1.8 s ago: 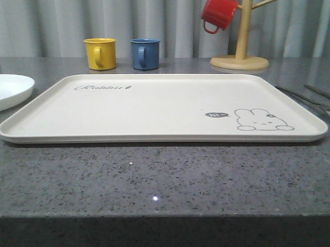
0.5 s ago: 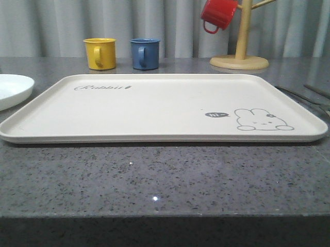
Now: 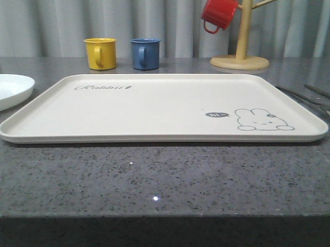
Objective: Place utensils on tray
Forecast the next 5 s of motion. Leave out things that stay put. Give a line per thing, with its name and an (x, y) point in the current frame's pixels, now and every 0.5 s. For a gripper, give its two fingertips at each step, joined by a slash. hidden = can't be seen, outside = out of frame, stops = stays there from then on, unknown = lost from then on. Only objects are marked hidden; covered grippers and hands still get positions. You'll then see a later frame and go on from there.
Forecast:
white plate: (14, 91) (14, 91) (14, 91) (14, 91) (12, 90) (11, 76) (37, 20) (86, 73) (106, 97) stops
robot's left gripper: outside outside outside outside outside outside (70, 4)/(70, 5) (134, 77)/(134, 77) (130, 84)/(142, 97) (91, 8)/(95, 10) outside

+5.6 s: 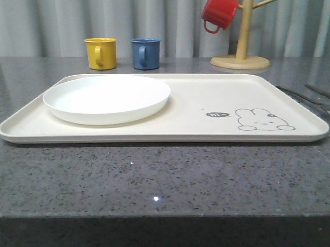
metal fork: (308, 100) (308, 100) (308, 100) (308, 100) (308, 100) (308, 100) (308, 100) (296, 94) (258, 80) (223, 85) (207, 105)
robot's right gripper: outside outside outside outside outside outside (309, 100)/outside (326, 92)/outside (286, 42)/(291, 42) (219, 79)/(224, 79) (202, 93)/(206, 94)

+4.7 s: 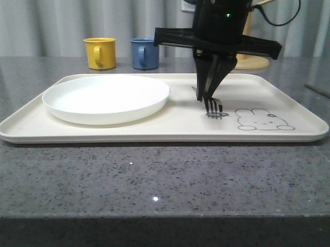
pair of metal chopsticks: (319, 91) (319, 91) (319, 91) (319, 91) (319, 91) (322, 73) (318, 49) (284, 70) (246, 103) (245, 108) (245, 108)
robot's right gripper: (206, 89)/(210, 90) (194, 92)/(211, 95) (275, 42)/(300, 45) outside outside outside outside (271, 66)/(281, 67) (240, 98)/(249, 99) (236, 91)/(257, 93) (292, 48)/(318, 48)

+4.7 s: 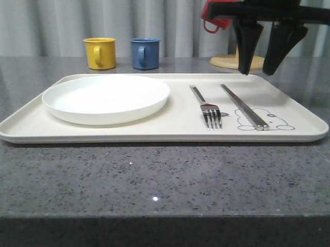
robot's right gripper: (246, 69)/(270, 71) outside outside outside outside outside (284, 55)/(289, 56) (266, 90)/(271, 90) (266, 95)/(271, 95) (260, 95)/(275, 97) (278, 33)/(304, 34)

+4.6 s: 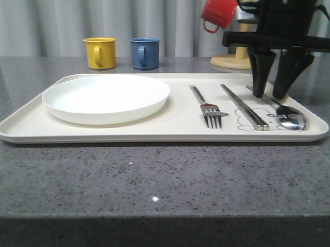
robot's right gripper: (259, 91)/(279, 93) outside outside outside outside outside outside outside outside outside outside

